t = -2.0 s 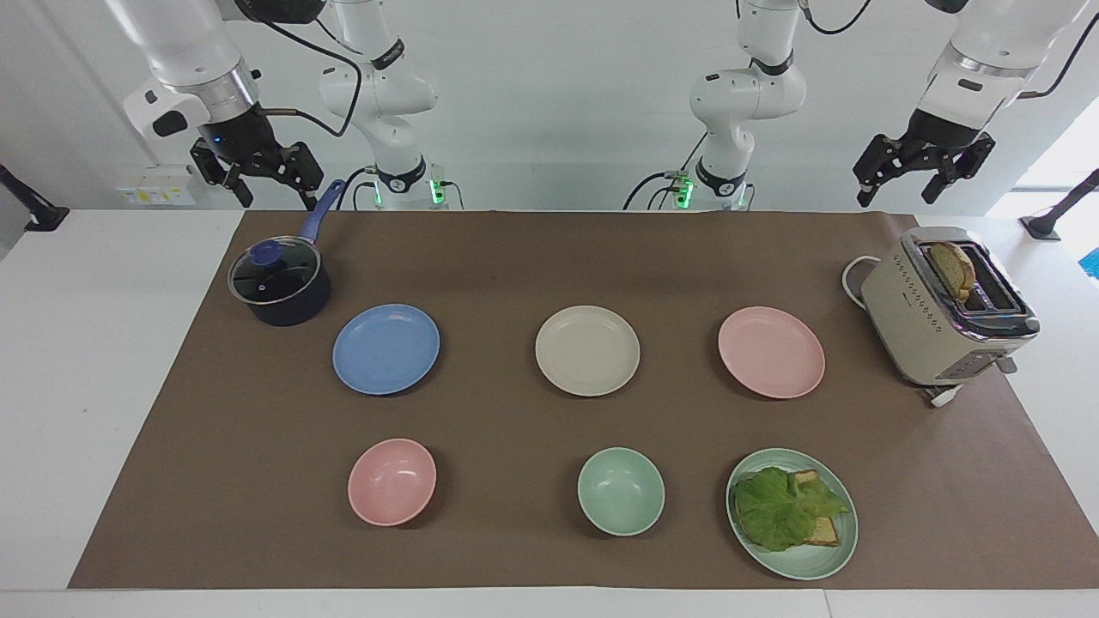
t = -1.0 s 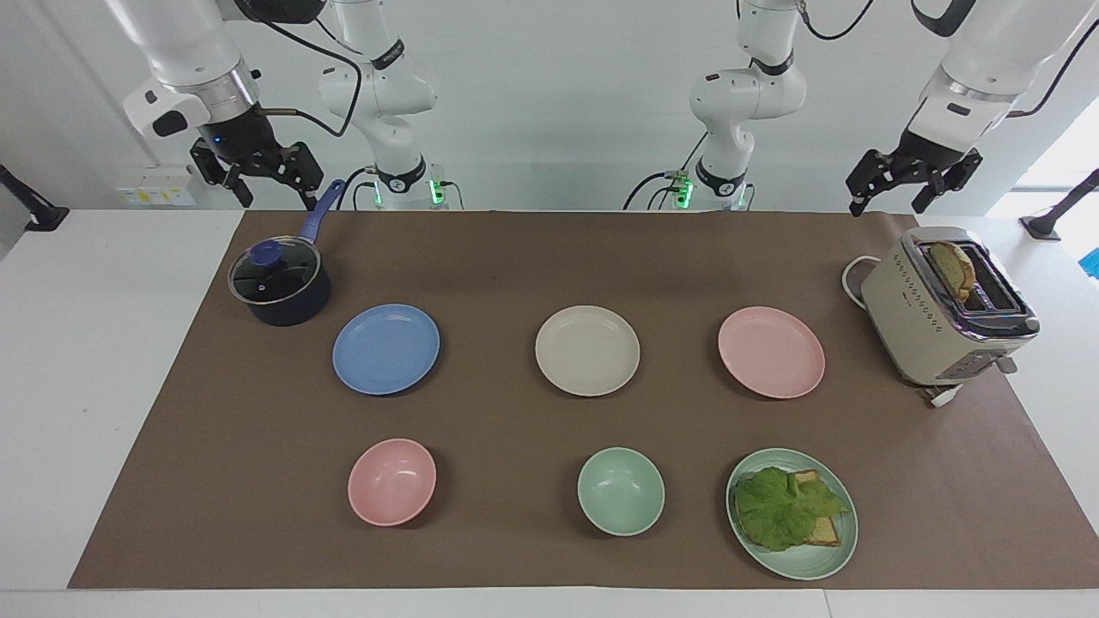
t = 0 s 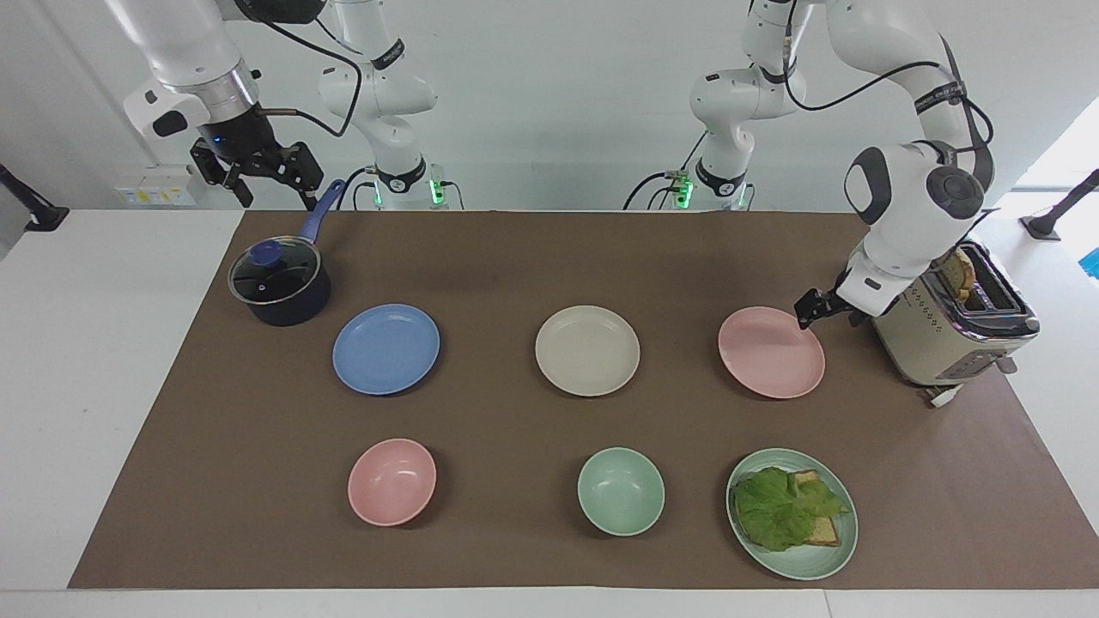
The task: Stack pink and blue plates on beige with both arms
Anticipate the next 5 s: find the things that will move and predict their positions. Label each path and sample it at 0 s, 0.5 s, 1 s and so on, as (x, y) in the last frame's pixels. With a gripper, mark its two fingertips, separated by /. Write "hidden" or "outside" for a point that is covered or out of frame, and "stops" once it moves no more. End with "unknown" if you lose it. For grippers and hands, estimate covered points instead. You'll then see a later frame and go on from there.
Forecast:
pink plate: (771, 352) (771, 352) (771, 352) (770, 352) (768, 345) (751, 332) (684, 334) (624, 341) (602, 347) (592, 349) (589, 350)
robot's left gripper: (805, 325)/(852, 322) (802, 347)/(846, 342) (797, 345)/(839, 340) (801, 343)/(823, 341) (811, 337)/(814, 337) (815, 318)/(817, 317) (734, 322)/(736, 321) (671, 327)/(673, 327) (649, 332)/(651, 332) (636, 336)/(639, 336) (622, 336)/(656, 333)

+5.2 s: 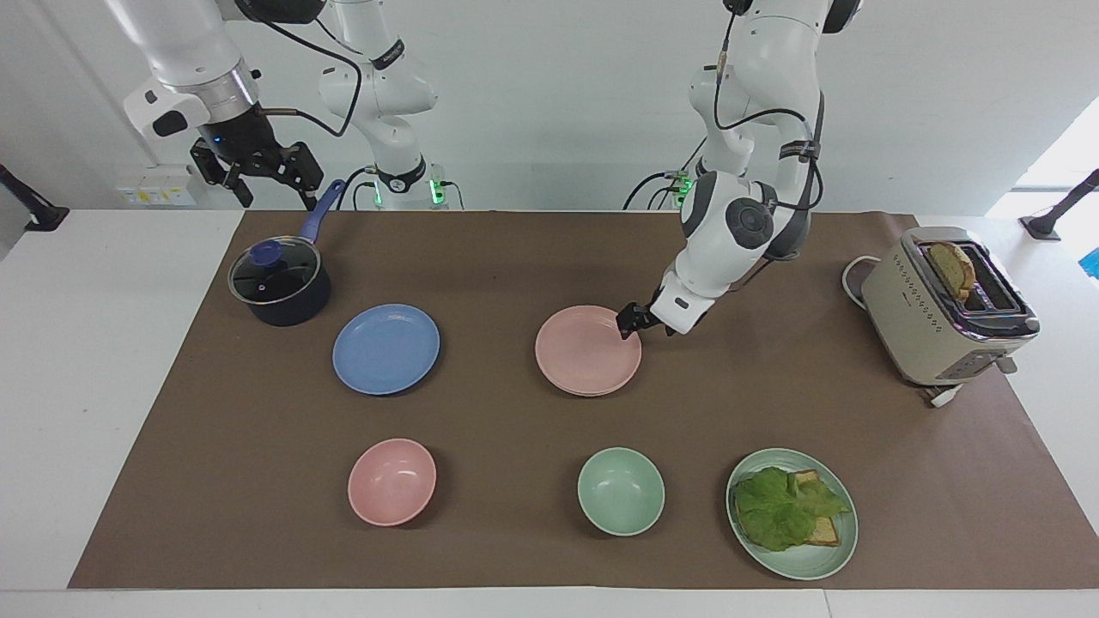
blue plate: (386, 348) (386, 348) (386, 348) (386, 348) (386, 348) (386, 348) (385, 354) (385, 345) (430, 318) (513, 324) (601, 338)
robot's left gripper: (627, 338)/(668, 334) (736, 351)/(782, 346) (814, 338)/(864, 334) (844, 290)/(900, 286) (853, 256)/(912, 252) stops
robot's right gripper: (250, 202)/(310, 206) (250, 202)/(310, 206) (248, 204)/(308, 208) (267, 260)/(324, 264) (298, 335)/(347, 335) (317, 355)/(360, 352) (331, 357)/(340, 356) (328, 349)/(331, 349) (362, 318)/(365, 317) (486, 312)/(489, 311) (545, 333)/(548, 333)

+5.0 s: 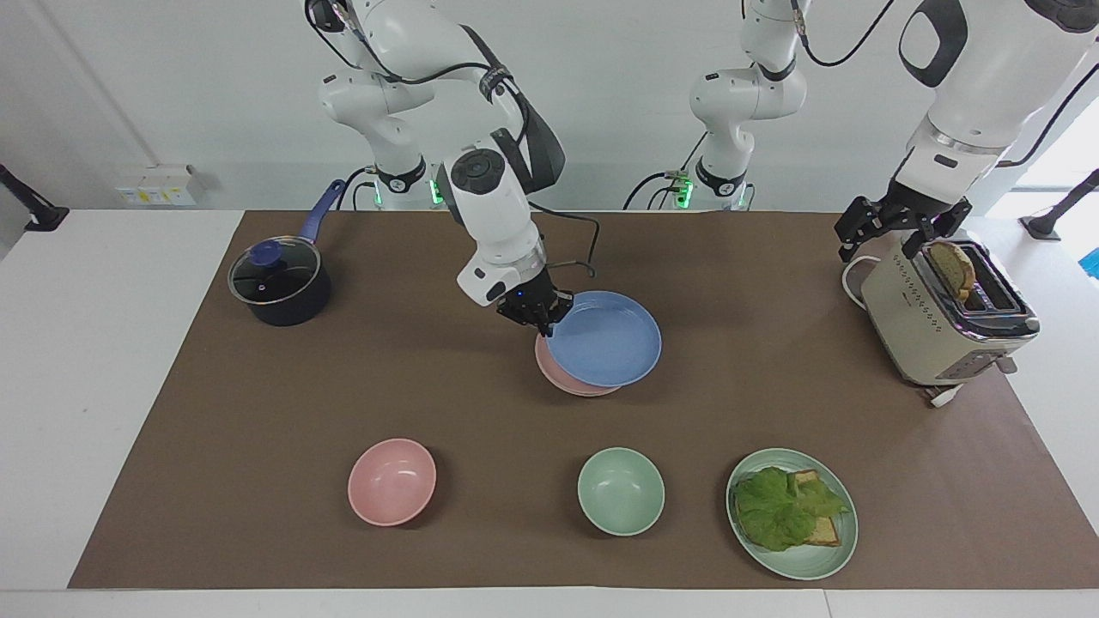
robot's right gripper: (546, 333)/(548, 333) (544, 340)/(546, 340) (538, 341)/(540, 341) (527, 344)/(540, 343) (480, 350)/(528, 348) (400, 324)/(452, 328) (335, 268)/(391, 276) (284, 221)/(341, 233) (243, 200)/(303, 208) (248, 205)/(309, 209) (236, 201)/(298, 206)

